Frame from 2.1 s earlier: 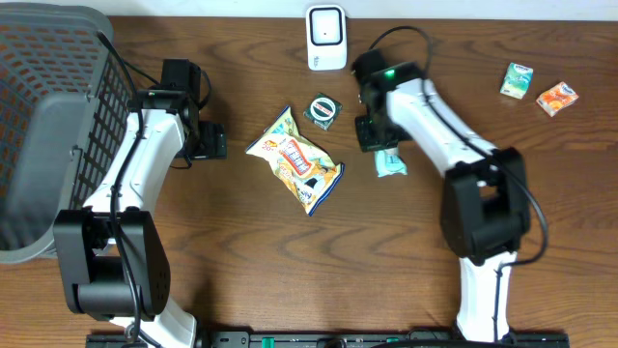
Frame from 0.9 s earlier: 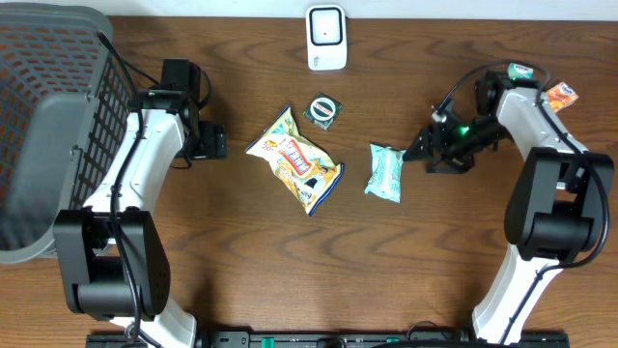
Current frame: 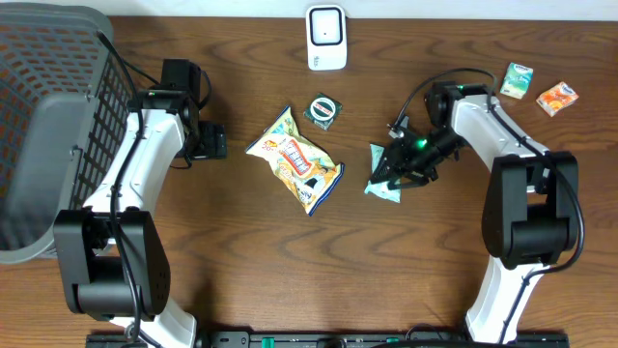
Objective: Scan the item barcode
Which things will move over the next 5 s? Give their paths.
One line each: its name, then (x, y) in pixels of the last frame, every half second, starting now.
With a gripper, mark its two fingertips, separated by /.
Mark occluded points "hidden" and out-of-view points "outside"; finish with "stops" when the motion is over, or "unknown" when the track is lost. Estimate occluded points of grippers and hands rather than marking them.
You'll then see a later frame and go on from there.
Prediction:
light teal wipes packet: (385, 173) (385, 173) (388, 175) (389, 174) (390, 174) (390, 171) (387, 160) (384, 150) (381, 151) (372, 159) (363, 168)
robot's right gripper: (374, 182)/(386, 186) (371, 171)/(371, 171) (381, 196)/(381, 196) (422, 170)/(423, 170) (390, 197)/(390, 197) (397, 175)/(402, 176) (391, 144)/(408, 149) (370, 140)/(402, 168) (382, 143)/(393, 155) (366, 161)/(370, 163) (367, 180)/(379, 181)

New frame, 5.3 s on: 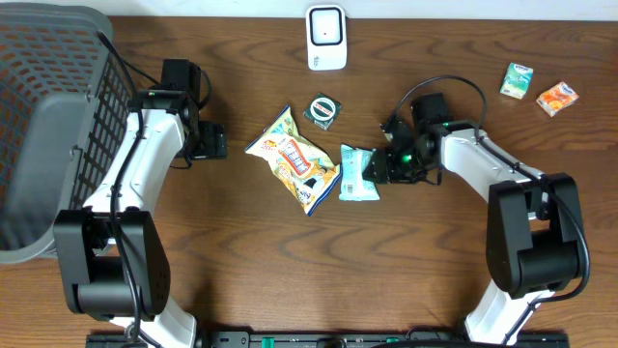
light teal wipes packet: (358, 173) (355, 173) (354, 174) (364, 151) (362, 134) (348, 137) stops
robot's right gripper: (364, 176)/(381, 176) (350, 165)/(366, 167) (350, 172)/(355, 173) (359, 161)/(359, 161) (359, 127)/(359, 127) (342, 137)/(342, 137) (337, 138)/(337, 138) (337, 138)/(337, 138) (340, 136)/(340, 136) stops

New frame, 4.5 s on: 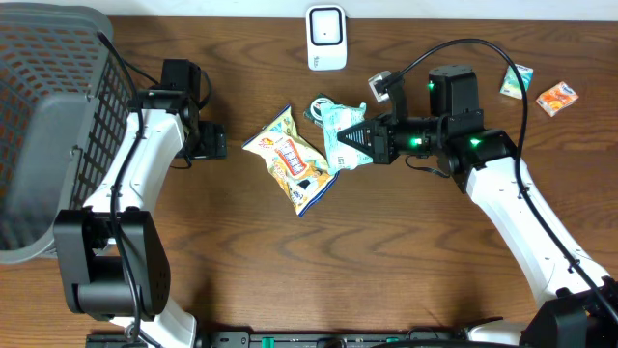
light teal wipes packet: (346, 137) (347, 137) (348, 136) (367, 138) (396, 141) (406, 150) (413, 157) (413, 157) (415, 160) (406, 162) hidden
robot's right gripper: (340, 135)/(340, 135) (342, 134)/(342, 134) (342, 134)/(342, 134) (343, 135)/(343, 135) (413, 136)/(413, 136) (390, 160)/(401, 155) (367, 162)/(391, 152) (411, 147)/(431, 148) (410, 159)/(410, 159) (419, 161)/(419, 161) (378, 185)/(397, 176)

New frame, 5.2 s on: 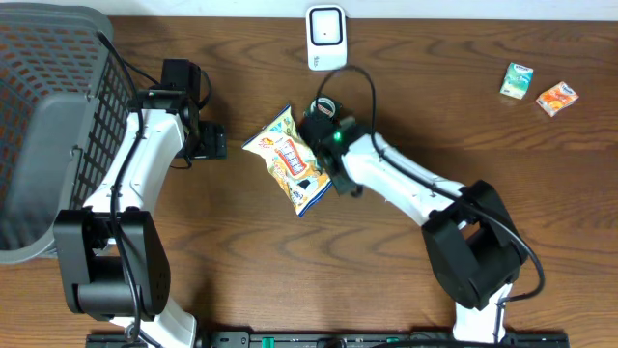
light teal wipes packet: hidden (393, 175) (389, 177) (375, 153) (368, 149) (362, 146) (358, 144) (357, 144) (354, 132) (357, 66) (344, 39)
robot's right gripper: (350, 176)/(382, 163) (380, 171)/(410, 164) (392, 181)/(392, 181) (367, 98)/(367, 98) (370, 157)/(386, 152) (374, 156)/(374, 156) (359, 110)/(362, 109) (351, 141)/(361, 138) (354, 141)/(355, 141) (355, 50)/(355, 50) outside

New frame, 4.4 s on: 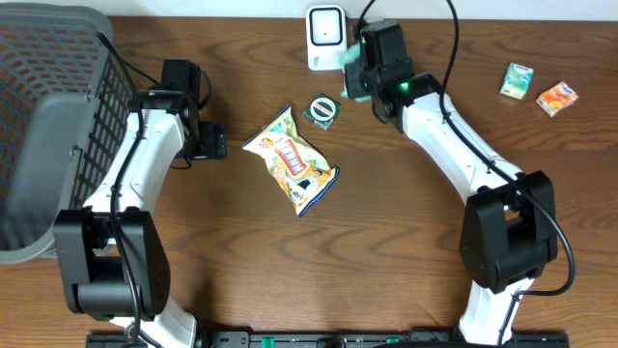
light teal wipes packet: (358, 70) (345, 43) (333, 17) hidden hidden hidden (540, 114) stops
robot's right gripper: (358, 64)/(359, 64) outside (337, 4)/(338, 4) (472, 26)/(473, 26) (535, 73)/(585, 79) (421, 95)/(456, 108) (365, 146)/(404, 151) (343, 133)/(386, 130) (294, 152)/(335, 139) (286, 175)/(326, 162) (285, 174)/(325, 161)

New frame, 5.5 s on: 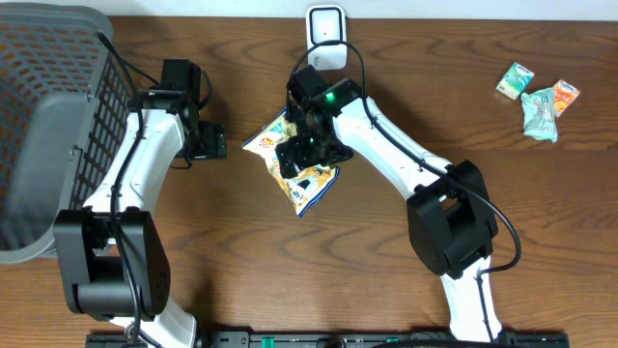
yellow snack bag: (292, 160) (292, 160) (292, 160) (297, 164) (317, 164) (334, 163) (343, 169) (348, 174) (348, 173) (346, 168) (335, 163)
robot's right gripper: (283, 174)/(323, 162) (269, 152)/(307, 139) (279, 129)/(318, 116) (276, 153)/(306, 143) (298, 154)/(299, 154) (319, 152)/(320, 152) (332, 156)/(349, 151) (318, 171)/(361, 152) (317, 195)/(355, 173) (346, 187)/(346, 187) (327, 168)/(327, 168)

